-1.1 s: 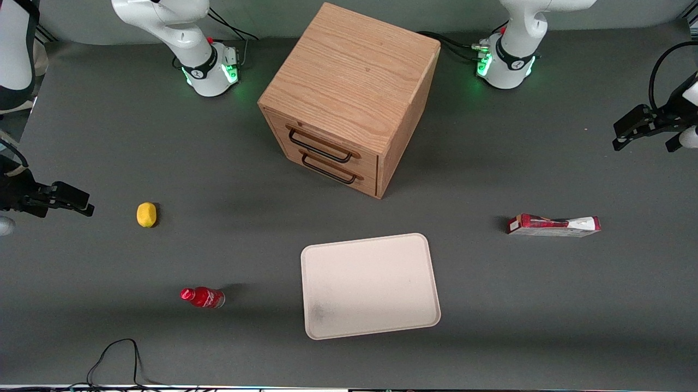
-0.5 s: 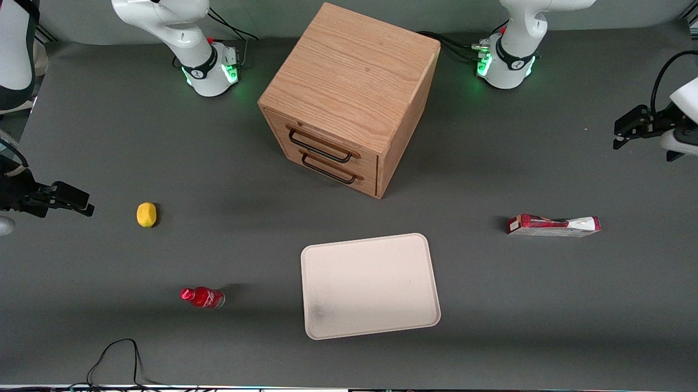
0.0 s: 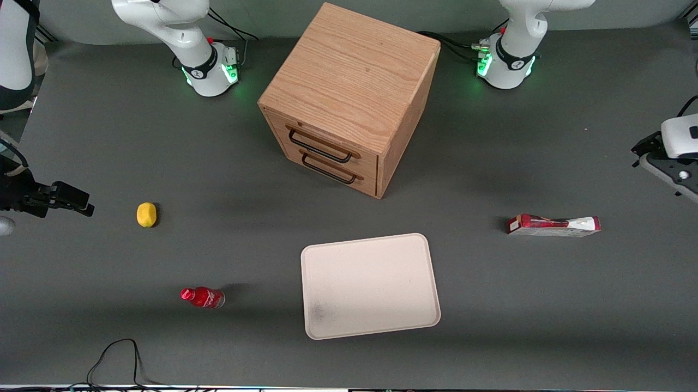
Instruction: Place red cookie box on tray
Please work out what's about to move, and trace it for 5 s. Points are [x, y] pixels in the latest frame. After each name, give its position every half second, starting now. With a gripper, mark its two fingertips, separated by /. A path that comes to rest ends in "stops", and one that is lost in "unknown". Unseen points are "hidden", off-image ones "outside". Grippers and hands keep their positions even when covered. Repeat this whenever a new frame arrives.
red cookie box: [554, 225] [554, 225] [554, 225] [554, 225] [554, 226] [558, 230] [570, 230] [526, 240] [459, 261] [428, 276] [422, 274]
gripper: [636, 165]/[675, 191] [602, 184]/[621, 215] [569, 204]/[580, 235] [559, 213]/[567, 242] [555, 220]/[558, 233] [559, 229]/[560, 230] [583, 225]/[584, 226] [546, 223]/[548, 224] [437, 263]/[439, 263] [428, 273]/[429, 273] [417, 270]/[419, 270]

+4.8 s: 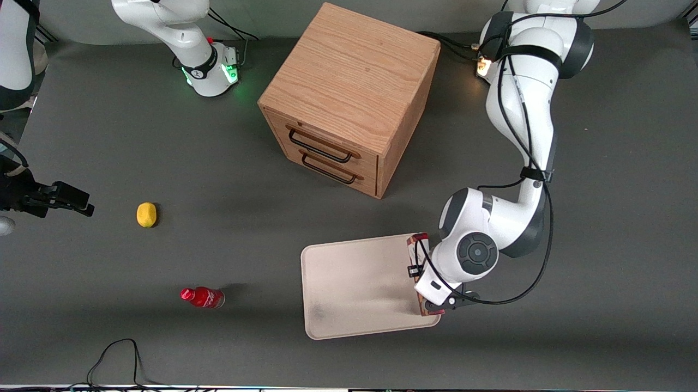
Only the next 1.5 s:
gripper: [423, 271]/[424, 271] [408, 270]/[420, 268] [437, 270]/[472, 263] [542, 217]/[580, 207]

